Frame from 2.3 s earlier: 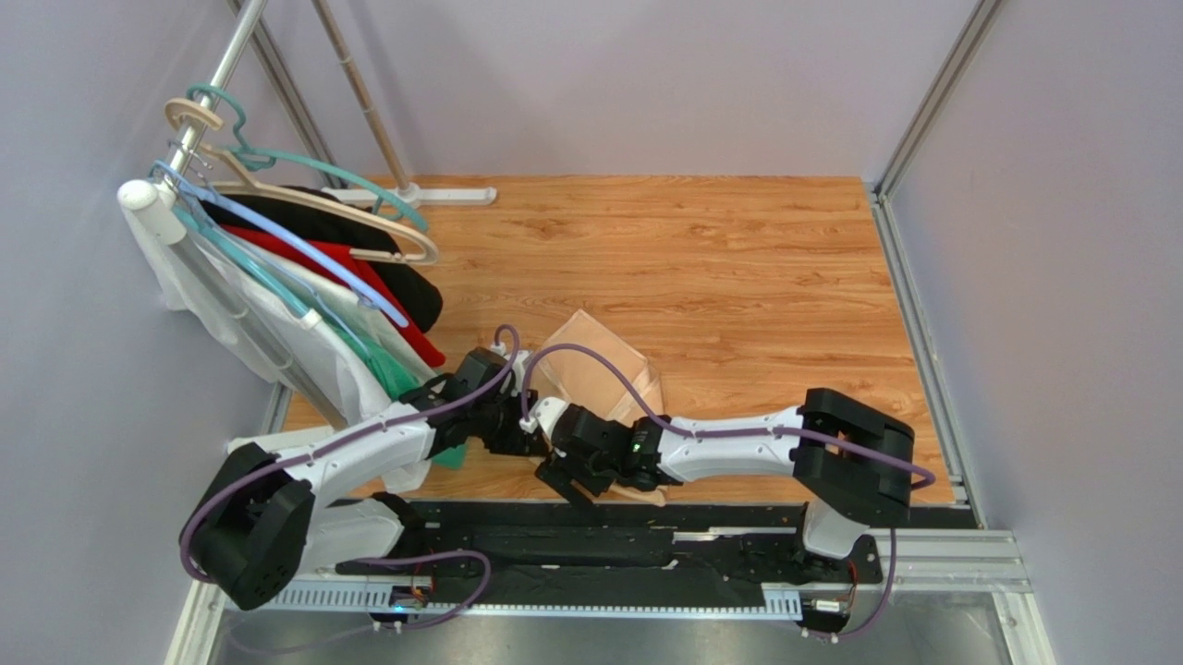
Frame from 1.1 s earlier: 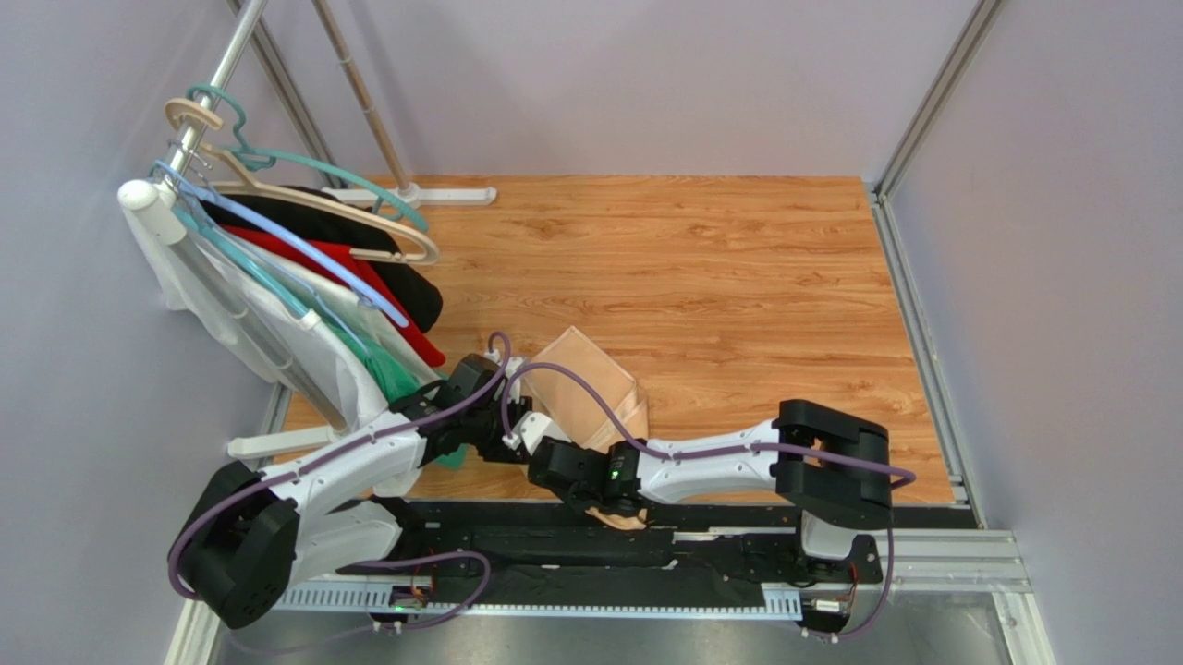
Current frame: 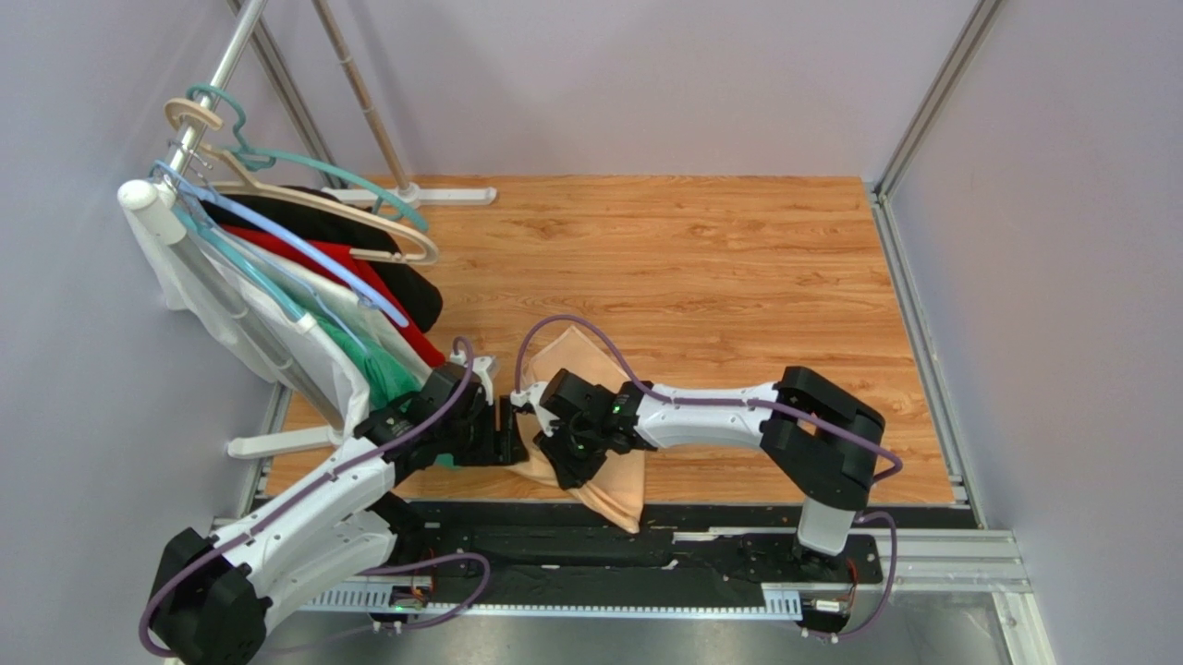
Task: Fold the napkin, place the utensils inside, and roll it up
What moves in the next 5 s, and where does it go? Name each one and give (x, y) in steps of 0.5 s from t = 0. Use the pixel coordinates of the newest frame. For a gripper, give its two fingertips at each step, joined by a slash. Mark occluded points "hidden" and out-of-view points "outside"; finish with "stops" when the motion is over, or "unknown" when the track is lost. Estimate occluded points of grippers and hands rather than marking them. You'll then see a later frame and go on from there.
peach cloth napkin: (586, 430) (590, 430) (591, 430) (594, 430) (599, 432) (597, 440) (599, 438) (612, 417) (627, 392) stops
robot's left gripper: (499, 457)/(529, 456) (511, 448)/(541, 449) (518, 449)/(546, 449) (516, 455)/(546, 456) (516, 447)/(545, 447) (510, 445)/(541, 444) (527, 428)/(550, 427) (570, 395)/(570, 395) (590, 350)/(608, 351) (551, 337)/(593, 338) (527, 362)/(569, 361)
robot's right gripper: (567, 485)/(570, 480) (574, 486)/(575, 485) (574, 485)/(575, 484) (580, 483)/(580, 482) (585, 488)/(599, 477) (618, 461)/(644, 443) (647, 420)/(673, 413) (659, 407)/(659, 407) (664, 386)/(692, 383) (627, 440)/(657, 414) (626, 474)/(652, 445)

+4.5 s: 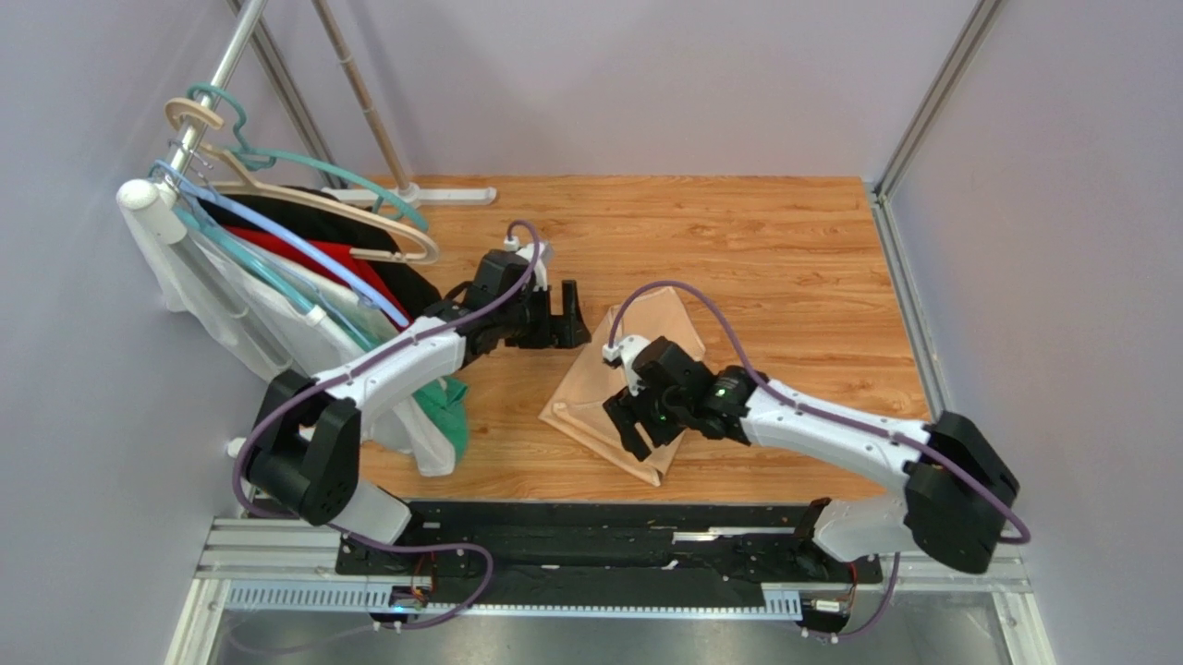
peach cloth napkin: (632, 388) (632, 388) (632, 390) (631, 396) (633, 400) (636, 405) (638, 407) (640, 409) stops
robot's left gripper: (548, 338)/(589, 338) (527, 362)/(569, 361) (526, 366)/(568, 366) (526, 370)/(567, 370) (526, 371)/(568, 372) (527, 373)/(568, 373) (527, 370)/(568, 371) (525, 371)/(566, 372) (519, 375)/(560, 376) (520, 395)/(559, 396) (530, 424)/(567, 424)
robot's right gripper: (627, 445)/(657, 419) (625, 476)/(651, 446) (620, 488)/(647, 458) (609, 505)/(636, 475) (619, 507)/(639, 483) (634, 505)/(644, 493) (638, 504)/(644, 496) (637, 509)/(643, 502) (638, 508)/(641, 505) (637, 501)/(639, 499) (632, 500)/(634, 498)

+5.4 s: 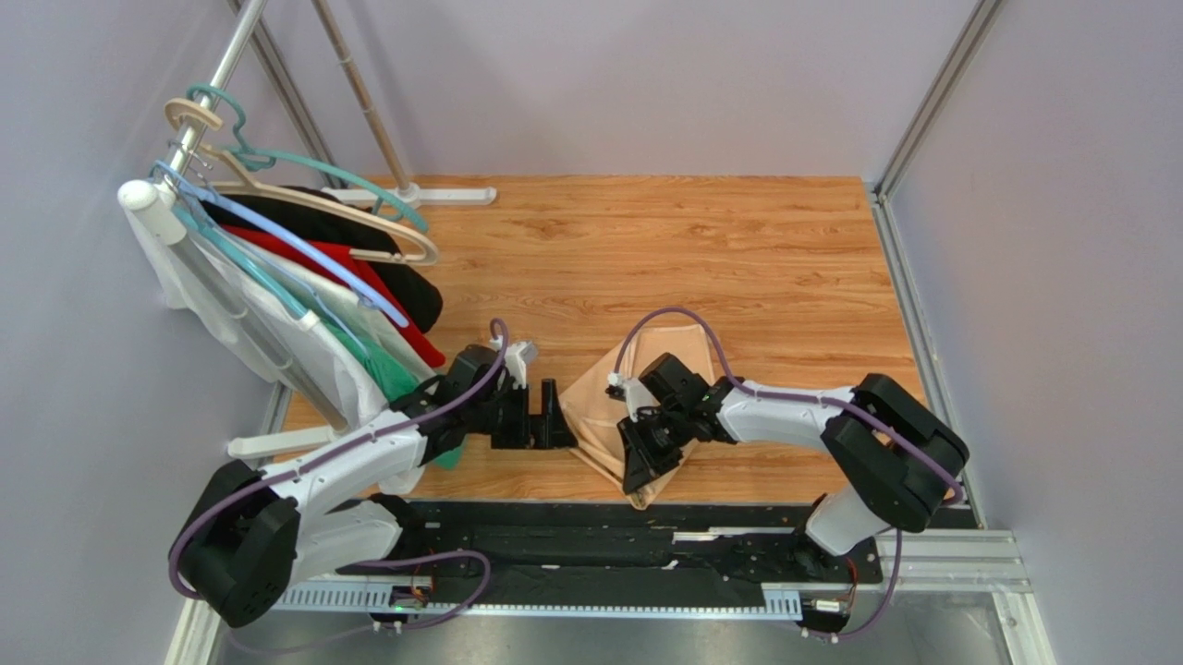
peach cloth napkin: (645, 410) (645, 409) (647, 408) (650, 409) (661, 410) (665, 412) (669, 410) (669, 410) (662, 412) stops
robot's left gripper: (540, 443)/(576, 443) (556, 450)/(594, 443) (577, 450)/(611, 439) (582, 446)/(595, 442) (601, 434)/(601, 434) (600, 438)/(600, 438) (602, 439)/(602, 439) (603, 440)/(603, 440) (590, 439)/(600, 436) (563, 427)/(596, 422) (559, 450)/(590, 450)
robot's right gripper: (626, 489)/(628, 488) (625, 487)/(627, 486) (625, 486)/(627, 485) (625, 486)/(626, 485) (625, 484)/(629, 482) (630, 467)/(654, 451) (609, 476)/(639, 451) (612, 476)/(632, 462) (612, 468)/(613, 468) stops

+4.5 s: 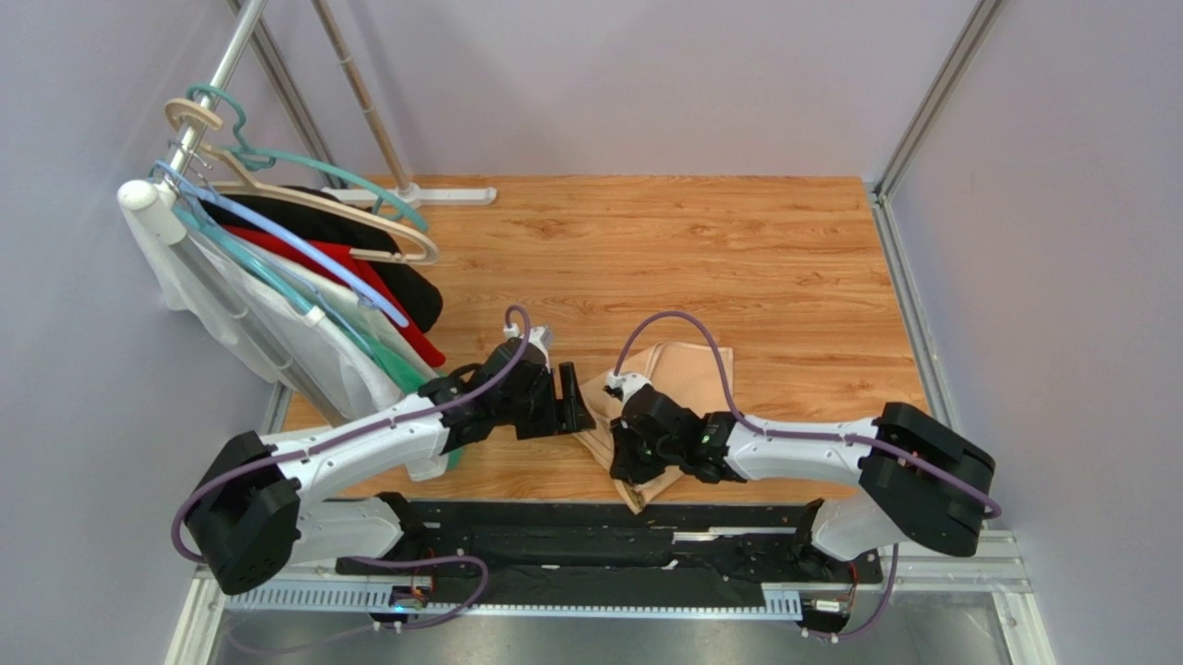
robot's left gripper: (561, 429)/(594, 424) (559, 451)/(590, 450) (584, 455)/(612, 451) (597, 452)/(622, 444) (573, 438)/(595, 437) (594, 412)/(613, 414) (608, 413)/(624, 414) (613, 418)/(625, 417) stops
robot's right gripper: (614, 473)/(615, 472) (614, 472)/(615, 472) (611, 468)/(612, 468) (614, 463)/(614, 463) (611, 465)/(612, 465) (610, 465)/(610, 465) (609, 465)/(610, 465) (626, 455)/(644, 453) (602, 471)/(633, 448) (605, 502)/(627, 475) (614, 510)/(632, 484)

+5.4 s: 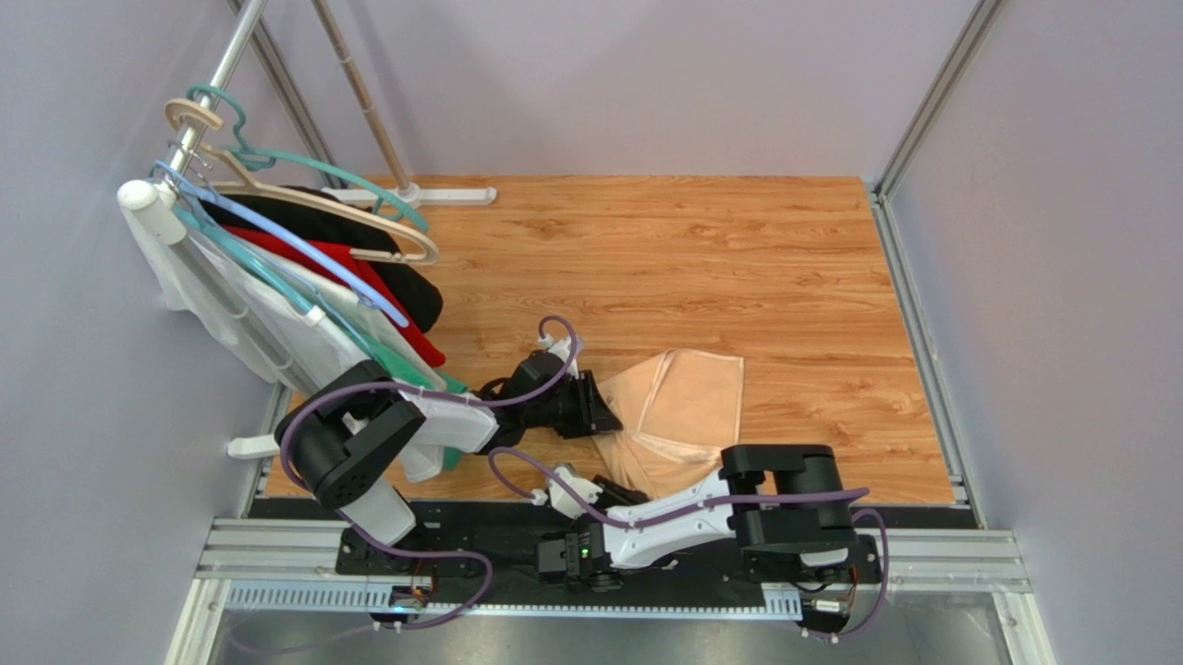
robot's left gripper: (612, 427)/(622, 426) (596, 431)/(618, 428) (558, 407)/(591, 400) (553, 418)/(580, 418) (573, 411)/(596, 410) (583, 401)/(604, 400) (596, 390)/(616, 388) (592, 399)/(616, 396) (582, 393)/(609, 398) (583, 396)/(604, 420) (626, 404)/(641, 434)

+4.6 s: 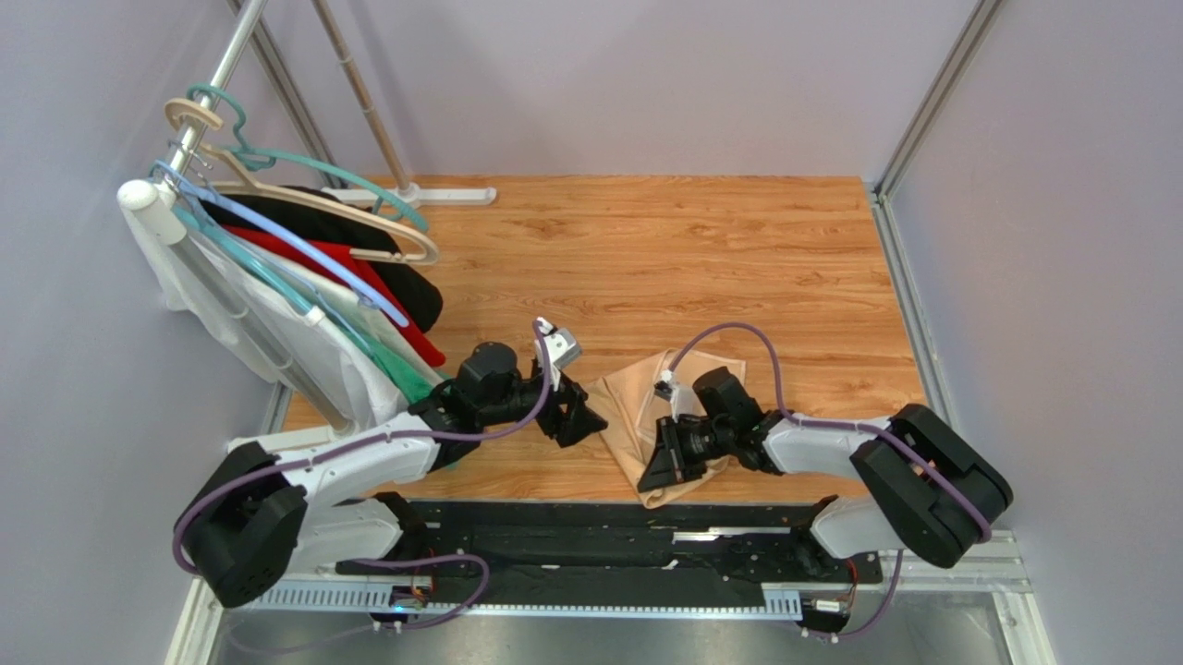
peach cloth napkin: (669, 419) (682, 419) (692, 419) (697, 416) (697, 410) (693, 411) (681, 414) (682, 414) (684, 416) (685, 421) (673, 426)
robot's left gripper: (588, 397)/(607, 423) (631, 403)/(645, 434) (643, 429)/(653, 460) (652, 438)/(661, 469) (626, 412)/(645, 443) (607, 438)/(638, 442) (617, 449)/(640, 441) (622, 443)/(637, 437) (630, 438)/(635, 435) (620, 432)/(626, 431) (609, 426)/(615, 427)
robot's right gripper: (639, 487)/(639, 487) (644, 486)/(644, 486) (651, 485)/(652, 485) (657, 477)/(658, 477) (655, 467)/(656, 467) (643, 467)/(644, 467) (628, 468)/(629, 468) (627, 466)/(627, 466) (623, 463)/(623, 463) (623, 460)/(632, 460) (649, 414)/(661, 414)

